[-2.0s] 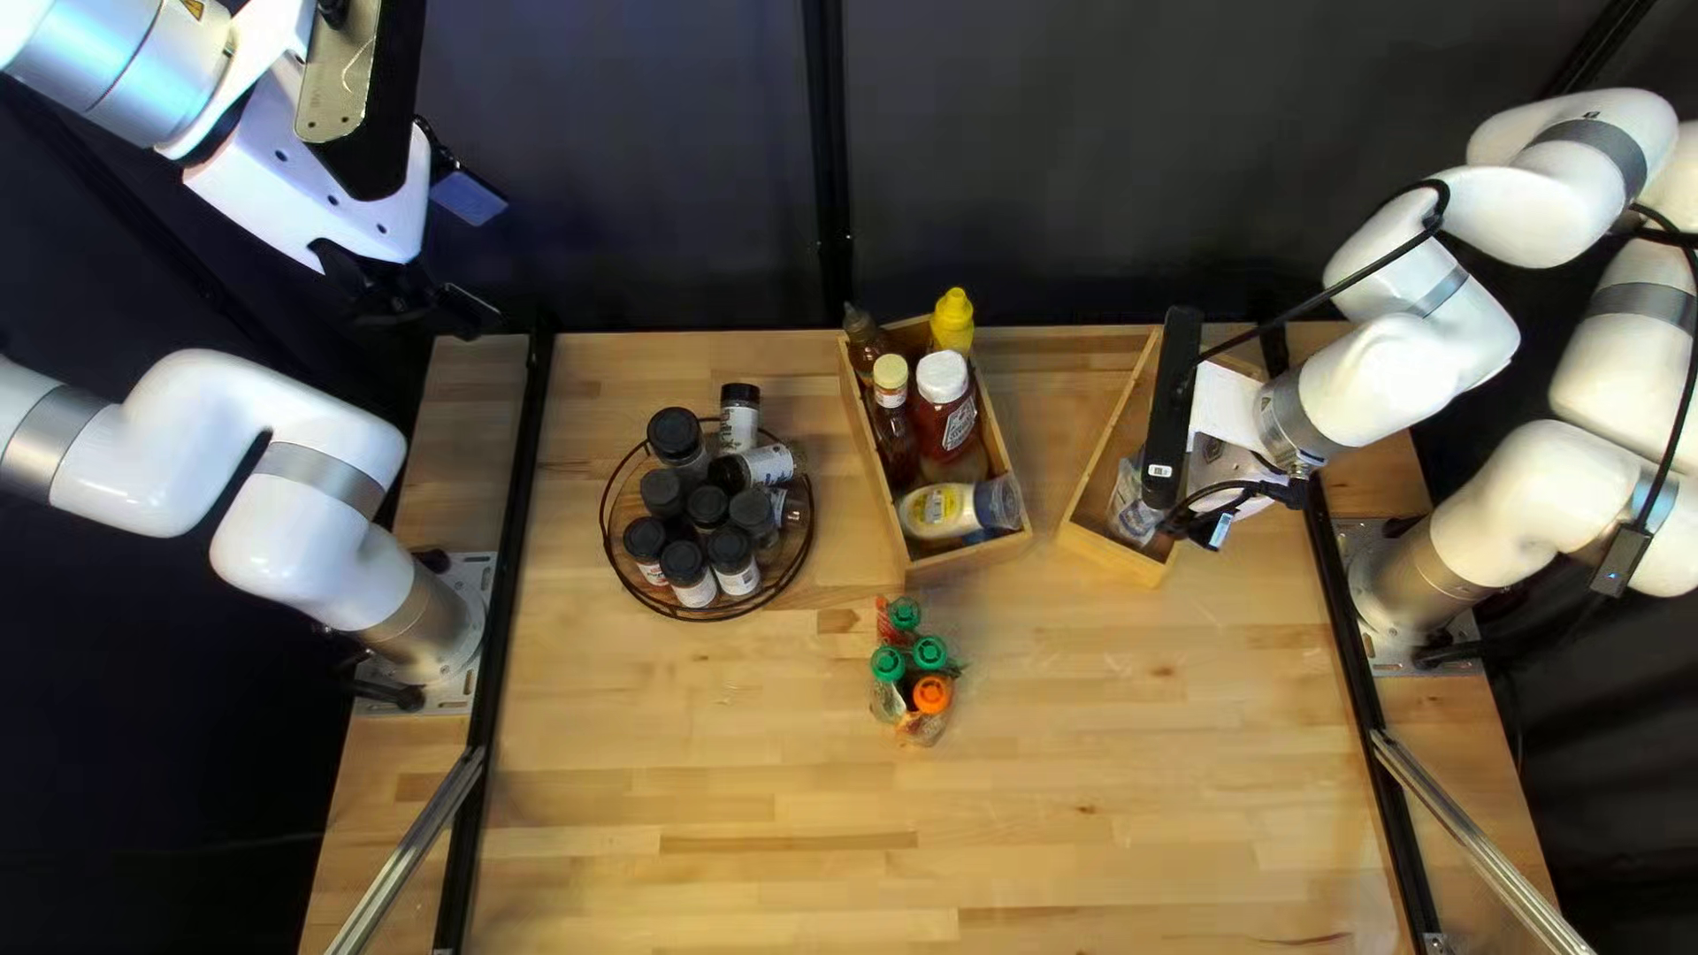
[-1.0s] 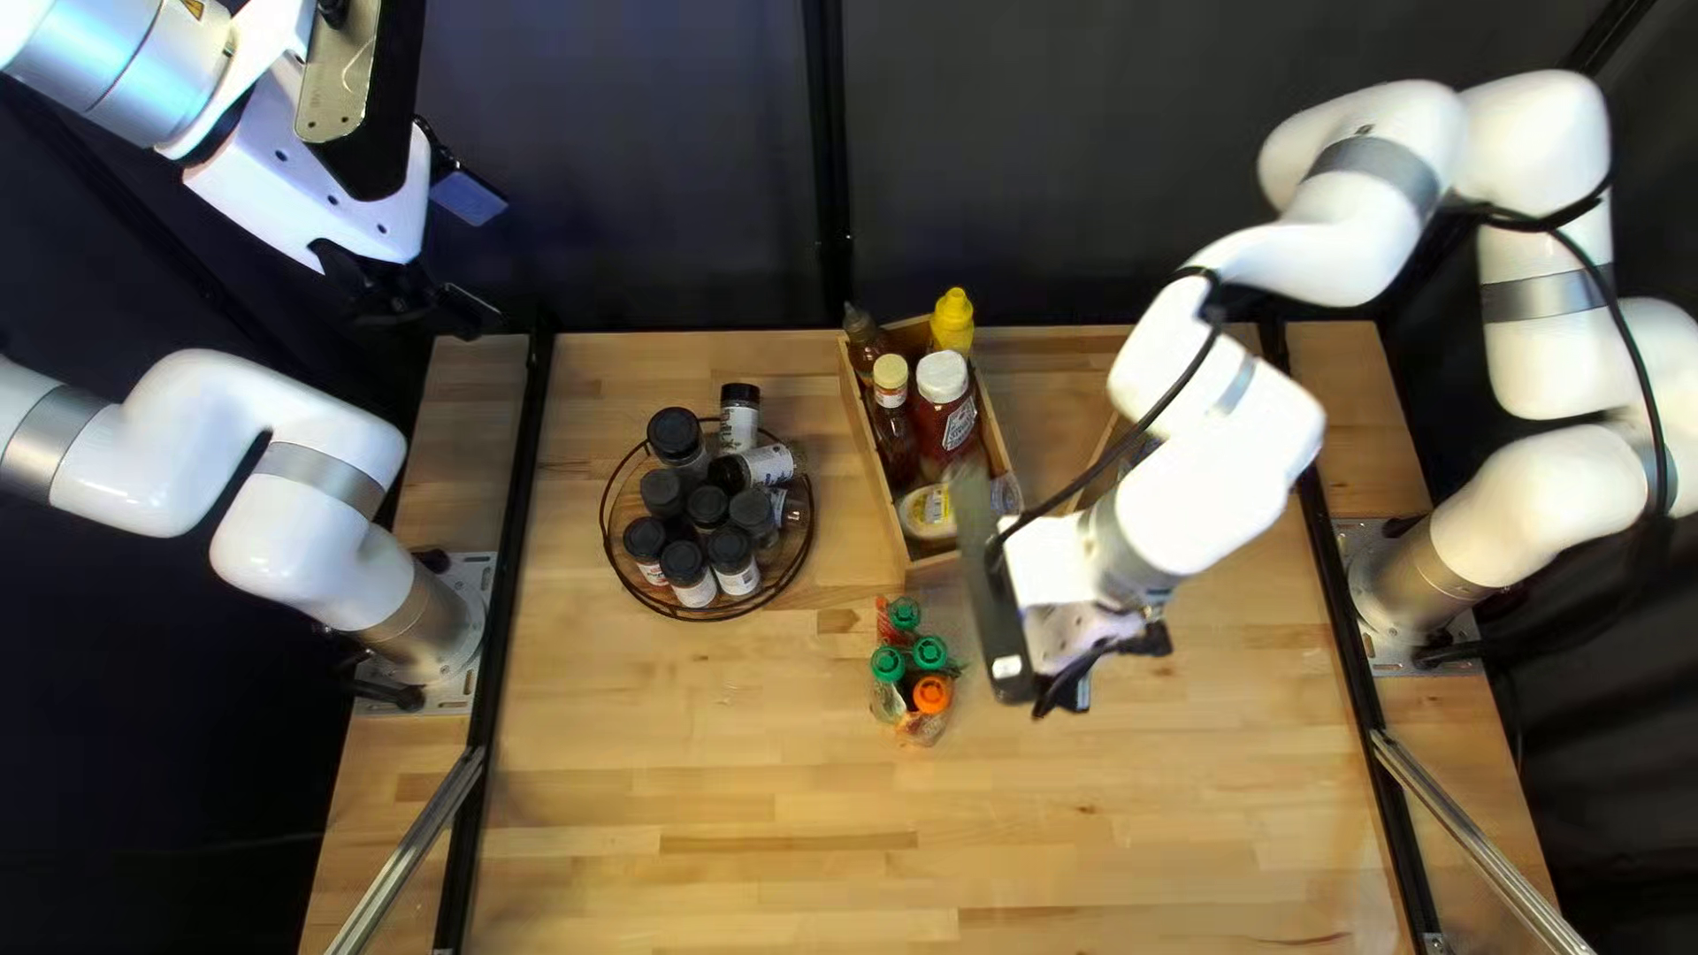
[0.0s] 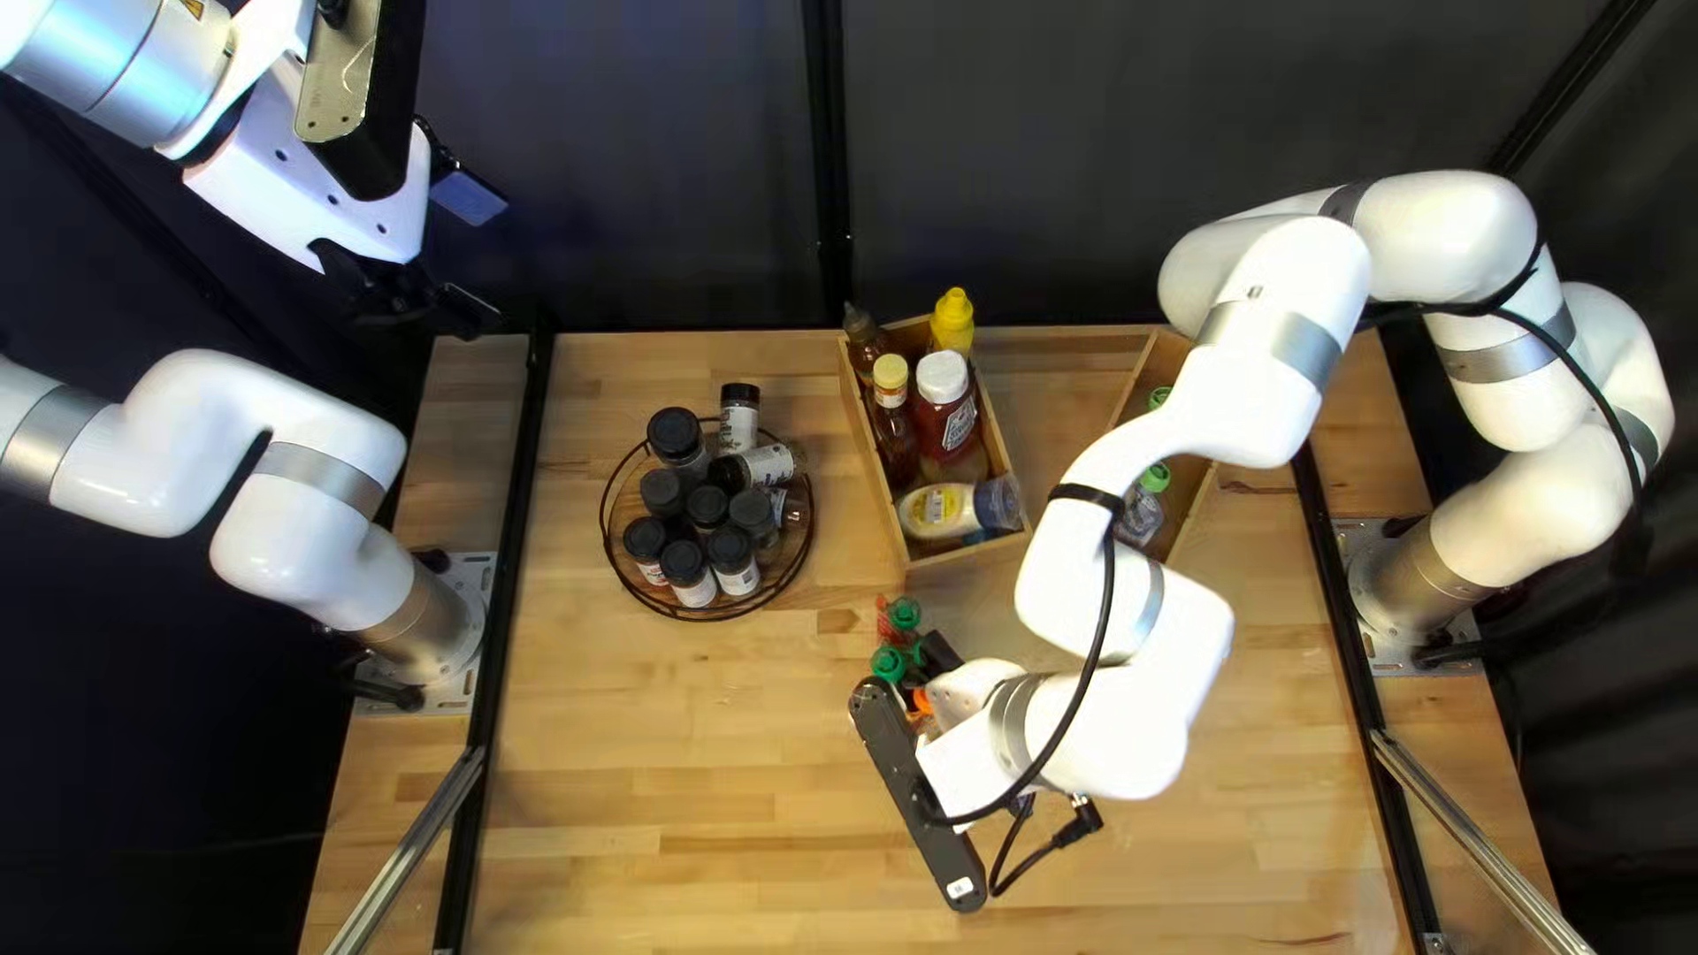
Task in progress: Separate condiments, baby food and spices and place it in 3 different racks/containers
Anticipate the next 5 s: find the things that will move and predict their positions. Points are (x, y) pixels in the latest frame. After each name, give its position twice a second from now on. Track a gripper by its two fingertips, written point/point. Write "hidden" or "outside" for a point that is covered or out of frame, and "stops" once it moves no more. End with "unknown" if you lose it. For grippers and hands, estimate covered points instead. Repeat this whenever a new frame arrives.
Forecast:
orange-capped baby food pouch: (926, 711) (924, 710) (951, 693) (978, 675) (1040, 600) (1107, 501) (1122, 472) hidden hidden hidden hidden
lime-capped white baby food pouch: (1138, 501) (1138, 501) (1138, 501) (1138, 501) (1138, 501) hidden hidden hidden hidden hidden (1186, 480)
robot's right gripper: (961, 768)/(915, 679) (955, 754)/(914, 670) (928, 706)/(927, 704) (953, 696)/(953, 695) (1057, 578)/(1057, 578) (1119, 475)/(1119, 475) (1145, 462)/(1145, 462) (1137, 520)/(1144, 430) (1084, 587)/(1076, 490) (990, 681)/(967, 586) (932, 648)/(930, 643)

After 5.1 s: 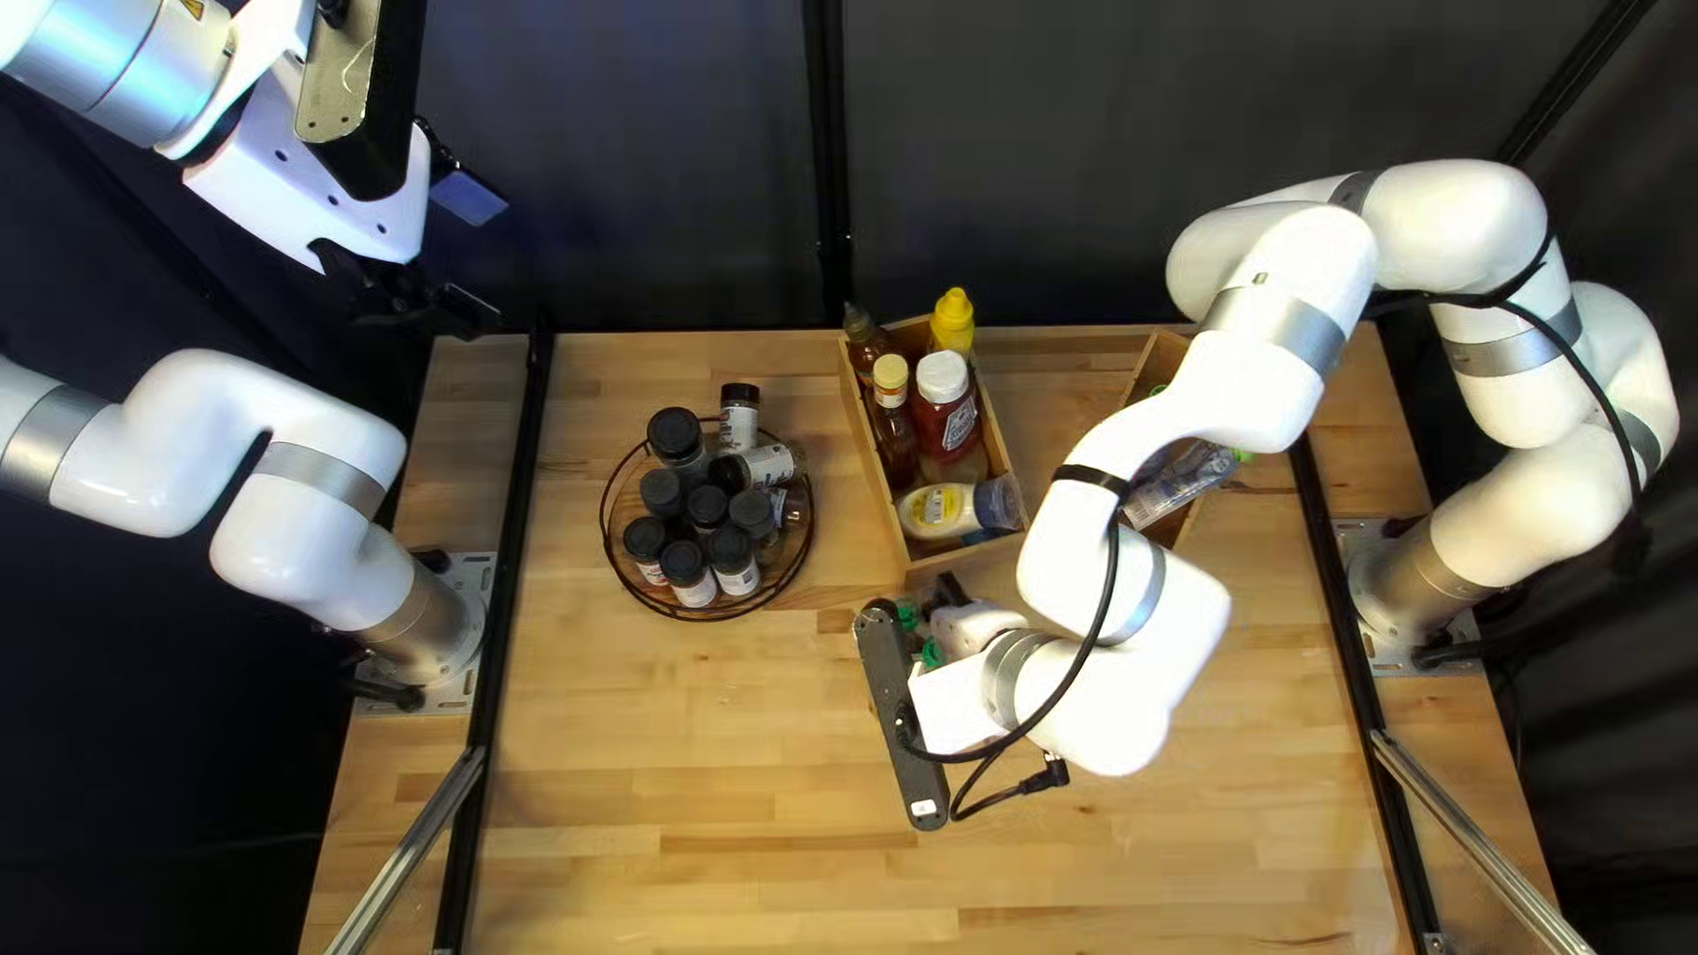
green-capped yellow baby food pouch: (929, 668) (951, 656) (1032, 576) (1121, 400) (1191, 346) (1194, 332) (1190, 349) (1189, 361) (1189, 373) (1189, 382) hidden
robot's right gripper: (931, 646)/(930, 644) (959, 637)/(959, 637) (1040, 546)/(1040, 546) (1142, 369)/(1142, 369) (1210, 276)/(1210, 276) (1225, 295)/(1225, 295) (1205, 353)/(1249, 291) (1198, 376)/(1254, 293) (1143, 492)/(1169, 386) (1062, 622)/(1052, 509) (993, 651)/(959, 551)

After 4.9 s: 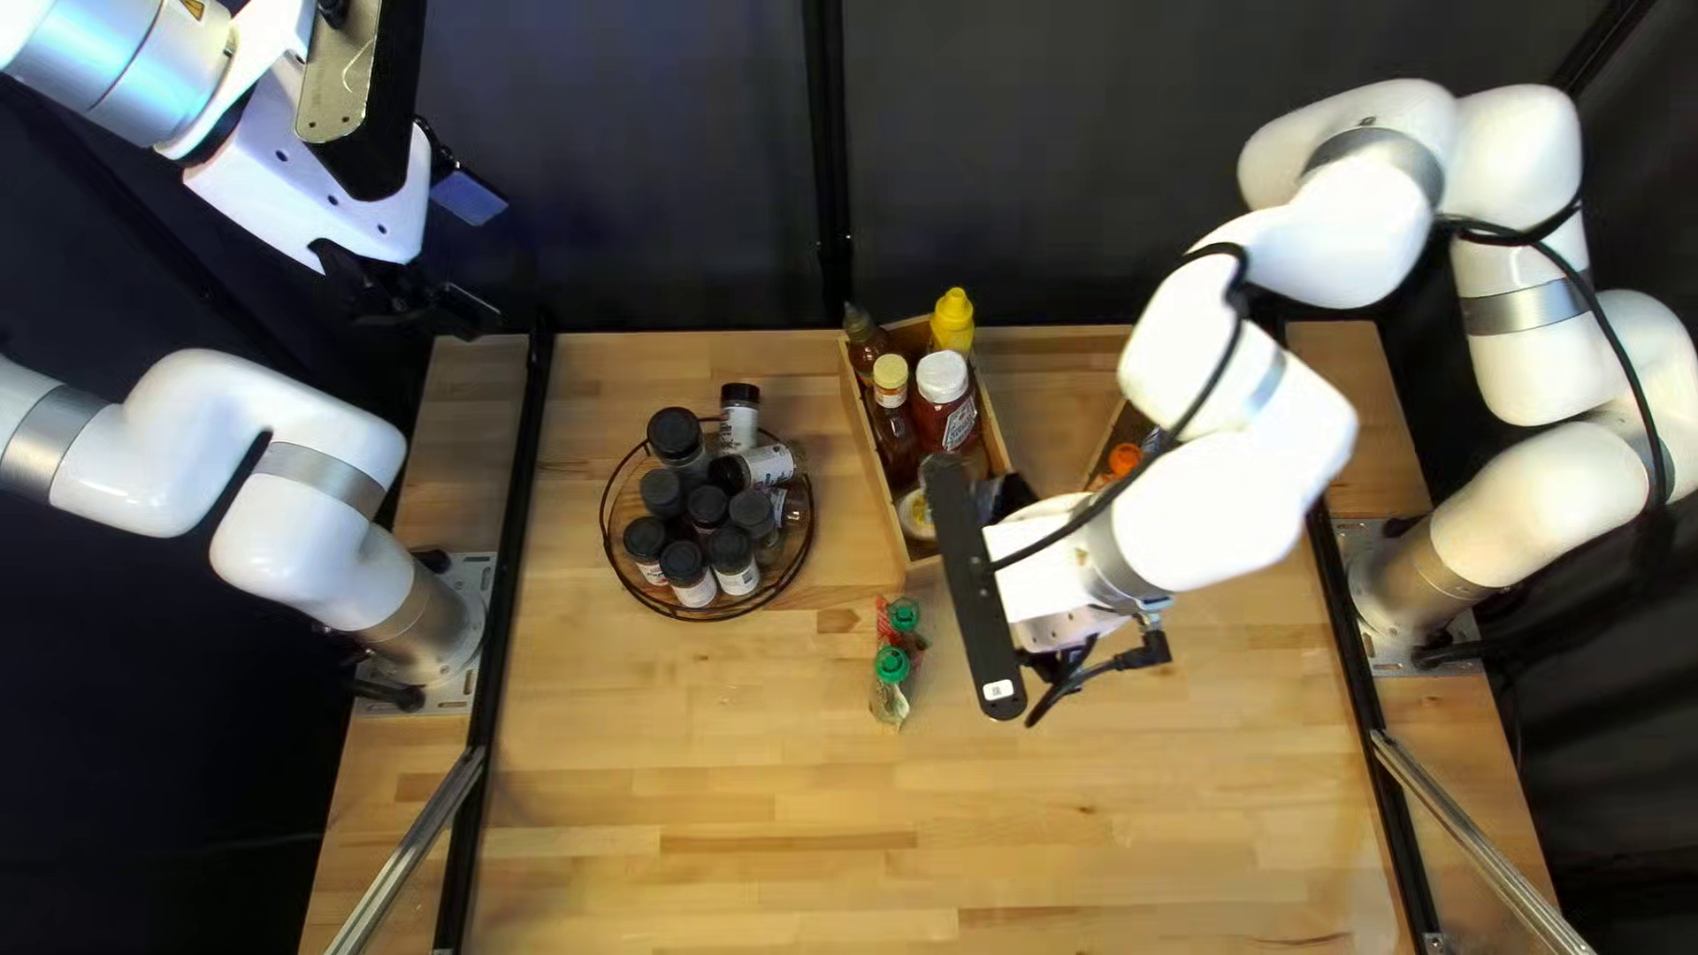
green-capped red baby food pouch: (899, 626) hidden hidden hidden hidden hidden (1131, 513) (1164, 474) (1180, 447) (1168, 467) (1159, 483)
robot's right gripper: (1009, 650)/(981, 545) (962, 647)/(923, 554) (937, 645)/(899, 558) (902, 612)/(901, 610) (949, 592)/(949, 592) (1082, 537)/(1082, 537) (1158, 492)/(1158, 492) (1200, 450)/(1200, 450) (1217, 413)/(1218, 409) (1203, 455)/(1241, 373) (1146, 519)/(1168, 427)

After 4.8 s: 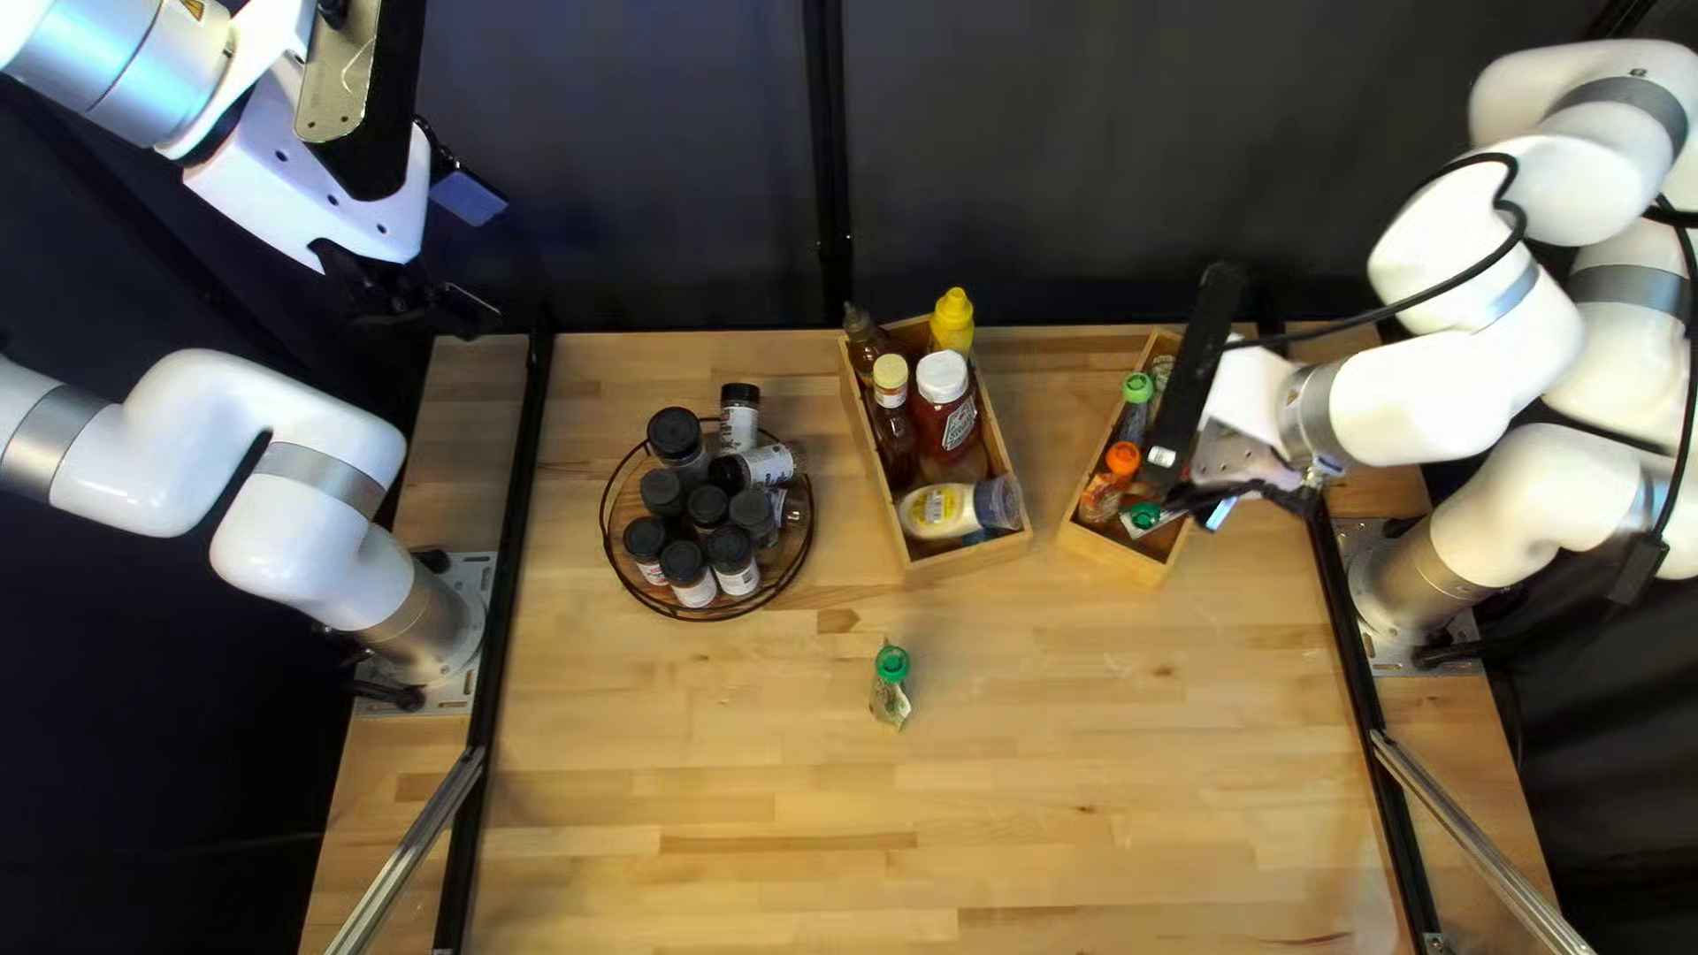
green-capped pale green baby food pouch: (889, 682) (889, 682) (889, 682) (889, 682) (889, 682) (914, 666) (1043, 576) (1098, 521) (1153, 466) (1183, 427) (1130, 449)
robot's right gripper: (1168, 487)/(1198, 399) (1081, 625)/(1079, 523) (981, 696)/(965, 594) (924, 694)/(906, 598) (892, 658)/(891, 653) (918, 646)/(918, 644) (1052, 560)/(1052, 559) (1160, 455)/(1160, 455) (1206, 413)/(1206, 412) (1213, 399)/(1213, 398) (1191, 452)/(1217, 364)

